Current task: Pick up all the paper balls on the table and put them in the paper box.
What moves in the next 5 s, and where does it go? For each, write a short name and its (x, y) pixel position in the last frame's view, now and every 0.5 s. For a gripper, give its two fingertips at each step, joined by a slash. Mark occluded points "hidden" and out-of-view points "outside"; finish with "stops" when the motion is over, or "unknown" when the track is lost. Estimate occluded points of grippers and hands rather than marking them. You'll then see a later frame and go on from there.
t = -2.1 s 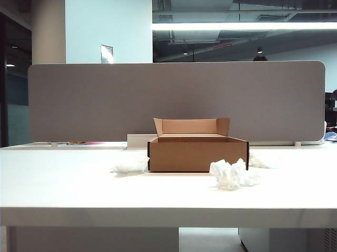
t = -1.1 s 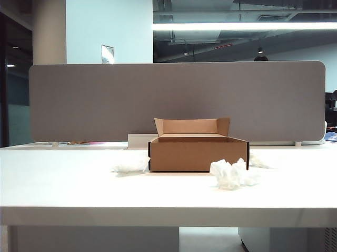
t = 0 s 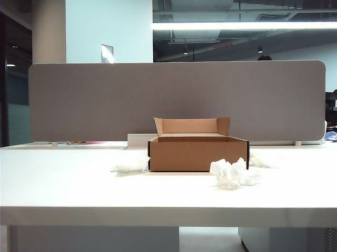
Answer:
white crumpled paper ball: (131, 162) (131, 162) (131, 162) (131, 162) (131, 162) (131, 162) (131, 162) (131, 162) (130, 149) (138, 105) (171, 90)
white crumpled paper ball: (234, 174) (234, 174) (234, 174) (234, 174) (234, 174) (234, 174) (232, 174) (231, 174) (225, 159) (205, 105) (205, 97)
robot's left gripper: outside outside outside (29, 74)/(30, 73) (79, 101)/(86, 99) (111, 126)/(136, 119) (112, 159)/(138, 155) (113, 167)/(138, 164) (127, 163)/(128, 163) (133, 108)/(134, 107) (172, 107)/(173, 107)
robot's right gripper: outside outside outside (295, 97)/(303, 99) (256, 124)/(287, 130) (237, 159)/(270, 163) (220, 173)/(253, 174) (228, 180)/(245, 180) (230, 173)/(231, 173) (206, 109)/(207, 109) (208, 112)/(210, 112)

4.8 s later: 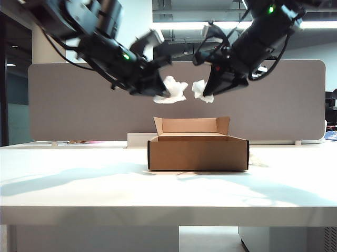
white crumpled paper ball: (203, 91) (210, 108) hidden hidden hidden hidden hidden hidden hidden hidden hidden
white crumpled paper ball: (264, 160) (264, 160) (264, 160) (264, 160) (264, 160) (264, 160) (262, 157) (253, 138) (229, 130) hidden hidden
robot's left gripper: (166, 95)/(167, 94) (168, 114)/(178, 112) (157, 111)/(179, 107) (137, 84)/(159, 80) (129, 72)/(151, 66) (127, 76)/(149, 70) (127, 76)/(149, 70) (127, 76)/(149, 70) (126, 75)/(149, 69) (122, 82)/(144, 78) (109, 53)/(109, 53)
robot's right gripper: (206, 96)/(206, 96) (206, 117)/(220, 117) (204, 115)/(231, 116) (242, 124)/(270, 121) (274, 133)/(301, 130) (266, 153)/(292, 152) (272, 160)/(274, 160) (264, 113)/(265, 113) (227, 94)/(227, 94) (207, 98)/(231, 107) (247, 66)/(247, 66)

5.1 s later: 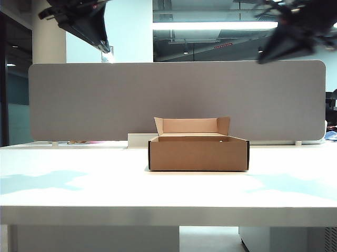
robot's left gripper: (104, 51)/(104, 51) (52, 50)/(52, 50) (10, 61)/(10, 61) outside outside outside outside outside outside outside outside
robot's right gripper: (259, 63)/(259, 63) outside outside outside outside stops

